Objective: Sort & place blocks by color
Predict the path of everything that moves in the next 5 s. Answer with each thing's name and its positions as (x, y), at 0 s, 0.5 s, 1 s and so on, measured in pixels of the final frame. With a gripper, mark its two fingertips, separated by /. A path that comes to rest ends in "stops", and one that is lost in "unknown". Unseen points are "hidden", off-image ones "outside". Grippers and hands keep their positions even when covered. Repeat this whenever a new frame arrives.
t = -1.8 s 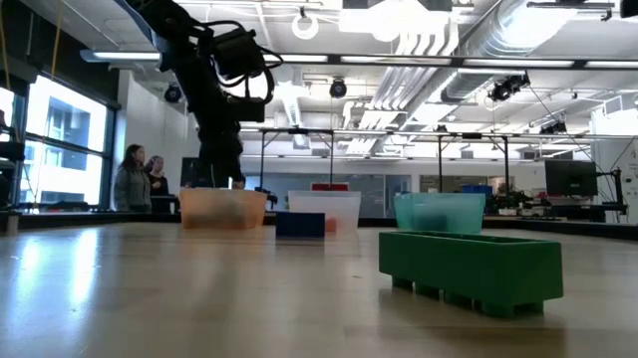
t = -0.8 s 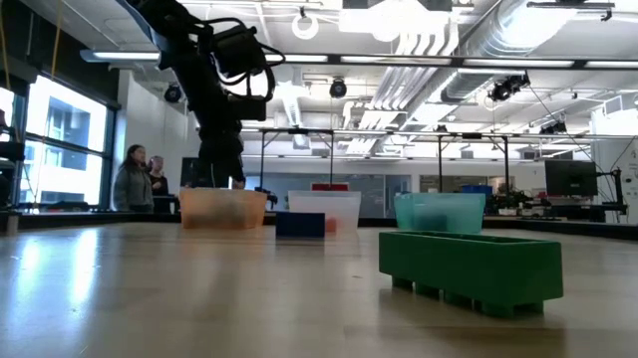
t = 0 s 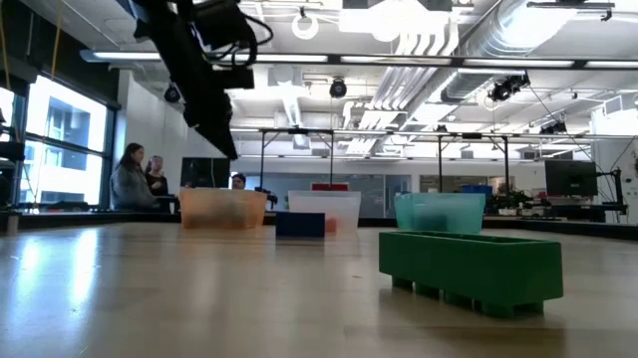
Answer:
red block: hidden (581, 191) (399, 165) (344, 143) (327, 138) (330, 152) (327, 176) (323, 204) (321, 215) stops
robot's left gripper: (233, 153)/(234, 159) (239, 122)/(240, 120) (218, 111)/(215, 105) (203, 114)/(195, 106) (233, 97)/(226, 91) (261, 117)/(259, 117) (277, 152)/(274, 155) (292, 185)/(287, 190) (297, 189)/(292, 192) (296, 222)/(290, 228) (294, 232)/(292, 234)
robot's right gripper: outside (605, 209)/(579, 203) (403, 178)/(400, 175) (325, 149)/(330, 148) (319, 140)/(325, 141) (325, 155)/(332, 159) (325, 179)/(332, 182) (325, 182)/(339, 187) (325, 180)/(340, 185) (322, 178)/(337, 184) (332, 154)/(344, 161)

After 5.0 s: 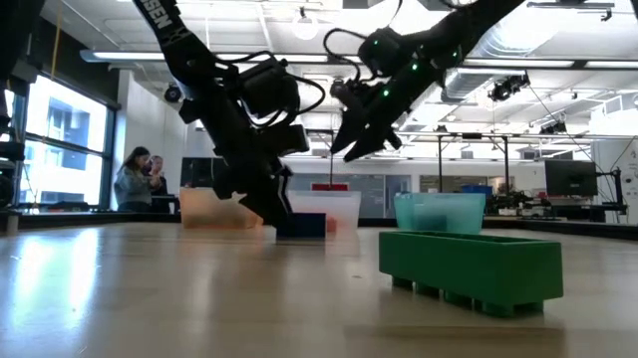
blue block: (301, 226) (295, 203) (268, 161) (247, 161) (237, 169) (239, 181) (234, 198) (229, 209) stops
robot's left gripper: (294, 232)/(292, 234) (289, 210)/(287, 211) (262, 166)/(261, 167) (238, 164)/(239, 165) (228, 166)/(230, 167) (230, 187)/(232, 188) (227, 186)/(233, 188) (229, 175)/(234, 177) (222, 141)/(226, 139) (207, 133)/(208, 130) (207, 133)/(208, 131)
robot's right gripper: (332, 154)/(344, 161) (349, 135)/(360, 147) (346, 114)/(355, 132) (355, 94)/(363, 119) (360, 89)/(366, 114) (359, 88)/(367, 115) (359, 86)/(369, 114) (372, 69)/(382, 103) outside/(353, 48) outside (388, 27)/(405, 72)

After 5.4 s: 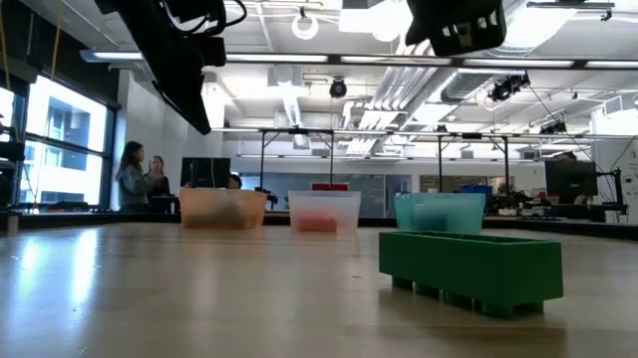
green block: (471, 271) (471, 271) (471, 271) (472, 271) (475, 270) (479, 268) (441, 218) (382, 138) (392, 128) (404, 139) (417, 150)
robot's left gripper: (207, 133)/(208, 132) (207, 133)/(208, 132) (208, 133)/(210, 131) (212, 131)/(214, 129) (215, 129)/(217, 128) (215, 129)/(216, 128) (215, 129)/(216, 128) (208, 133)/(209, 132) (205, 133)/(204, 131) (197, 132)/(192, 130) (195, 132)/(190, 131)
robot's right gripper: outside/(418, 41) (424, 5)/(441, 60) (413, 69)/(453, 122) (403, 134)/(452, 182) (418, 251)/(471, 275) (447, 299)/(473, 302) (398, 216)/(417, 220) (360, 131)/(371, 128) (377, 135)/(383, 128) (398, 149)/(402, 142) (423, 162)/(428, 156)

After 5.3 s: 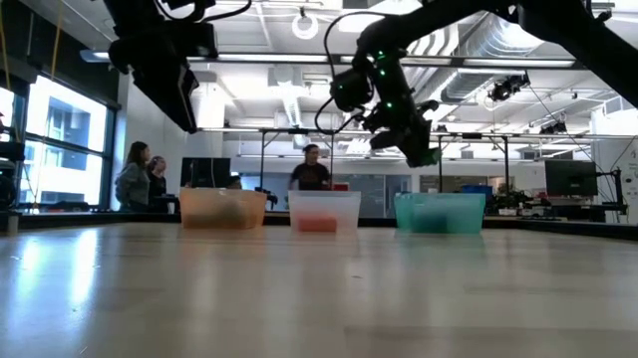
green block: (425, 156) (425, 164) (425, 171) (425, 179) (428, 200) (430, 212) stops
robot's left gripper: (195, 132)/(189, 131) (190, 134)/(184, 133) (190, 134)/(185, 133) (190, 134)/(185, 133) (190, 134)/(186, 133) (179, 138)/(173, 137) (126, 138)/(89, 126) (57, 107)/outside outside outside outside
robot's right gripper: (420, 164)/(425, 159) (430, 161)/(435, 156) (426, 154)/(434, 152) (409, 173)/(418, 175) (414, 189)/(425, 190) (410, 183)/(427, 186) (395, 155)/(412, 157) (394, 152)/(411, 155) (393, 152)/(411, 155) (390, 151)/(409, 156) (387, 150)/(405, 154)

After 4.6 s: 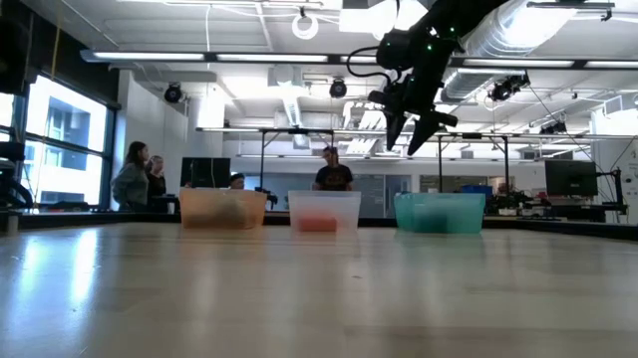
red block: hidden hidden hidden (24, 158) (106, 162) (223, 163) (266, 150) (309, 137) (318, 170) (326, 202) (330, 215)
robot's left gripper: outside outside outside outside (147, 173)/(126, 176) (232, 170)/(224, 175) (287, 146)/(285, 150) (305, 143)/(307, 147) (320, 159)/(324, 163) (319, 164)/(325, 168) (318, 149)/(323, 149)
robot's right gripper: (390, 151)/(408, 155) (387, 150)/(405, 154) (385, 149)/(403, 154) (378, 144)/(393, 151) (374, 137)/(386, 145) (396, 135)/(407, 140) (389, 123)/(402, 127) (355, 98)/(370, 107) (337, 86)/(352, 97) stops

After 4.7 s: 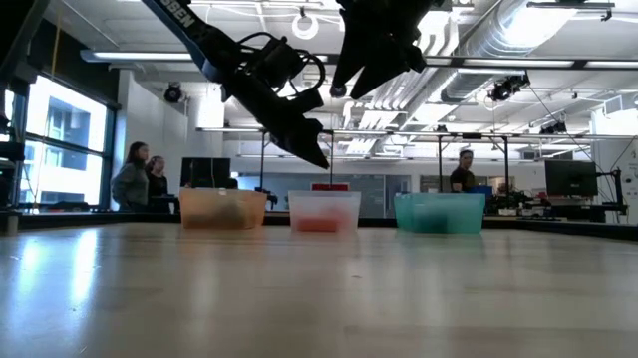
robot's left gripper: (318, 162)/(325, 166) (310, 124)/(313, 119) (256, 95)/(254, 84) (199, 76)/(181, 58) (171, 93)/(149, 77) (165, 62)/(140, 46) stops
robot's right gripper: (338, 87)/(353, 97) (336, 85)/(351, 96) (326, 77)/(340, 88) (322, 75)/(336, 85) (361, 19)/(372, 30) (431, 33)/(440, 47) (467, 92)/(467, 105) (502, 91)/(486, 108) (498, 104)/(486, 118) (492, 109)/(484, 124) (492, 109)/(484, 124)

